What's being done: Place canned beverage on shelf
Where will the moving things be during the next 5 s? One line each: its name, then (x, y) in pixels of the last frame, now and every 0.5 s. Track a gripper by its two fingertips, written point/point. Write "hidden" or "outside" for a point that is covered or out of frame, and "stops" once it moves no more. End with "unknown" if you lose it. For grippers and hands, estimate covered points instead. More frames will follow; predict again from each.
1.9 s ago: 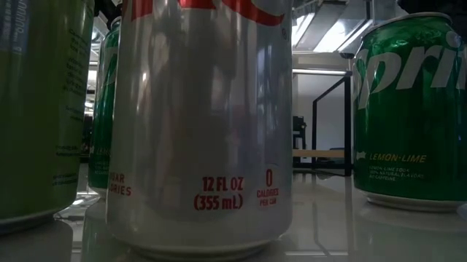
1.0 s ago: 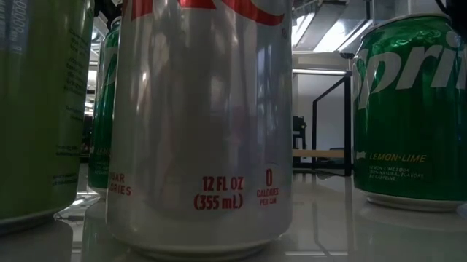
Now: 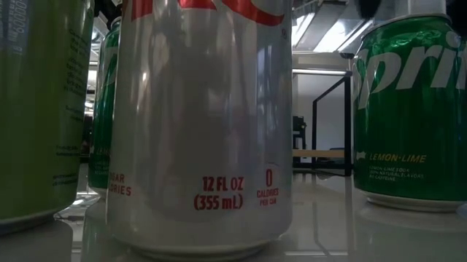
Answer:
green Sprite can: (414, 113) (414, 113) (416, 111) (417, 111) (395, 101) (377, 93) hidden hidden hidden hidden hidden
black robot gripper: (366, 19)/(464, 0) (369, 40)/(466, 23) (374, 54)/(460, 45) (377, 58)/(445, 55) (359, 53)/(422, 47) (344, 48)/(404, 41) outside outside outside outside outside

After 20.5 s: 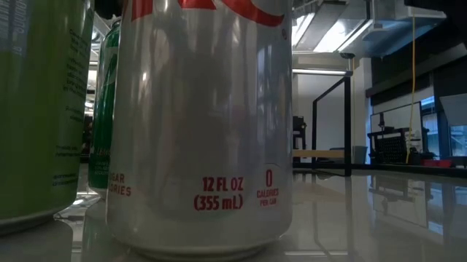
silver Diet Coke can: hidden hidden hidden hidden hidden hidden (353, 126) (288, 154) (302, 155) (313, 155) (314, 155)
black robot gripper: outside outside outside outside outside outside (349, 43)/(395, 16) (345, 54)/(373, 36) (334, 51)/(361, 33) (334, 53)/(367, 30) (319, 54)/(355, 16)

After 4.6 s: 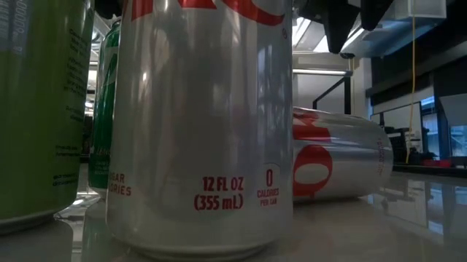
silver Diet Coke can: (314, 155) (314, 155) (314, 155) (314, 155) (302, 155) (294, 155) (309, 135) (325, 81) (306, 40) (270, 16) hidden
black robot gripper: (335, 53)/(369, 30) (315, 54)/(352, 13) (318, 63)/(374, 11) (309, 106)/(372, 83) (309, 158)/(373, 169) (310, 179)/(374, 206) (326, 157)/(396, 178) (338, 103)/(406, 112) (303, 70)/(351, 71) (261, 47)/(296, 42) outside

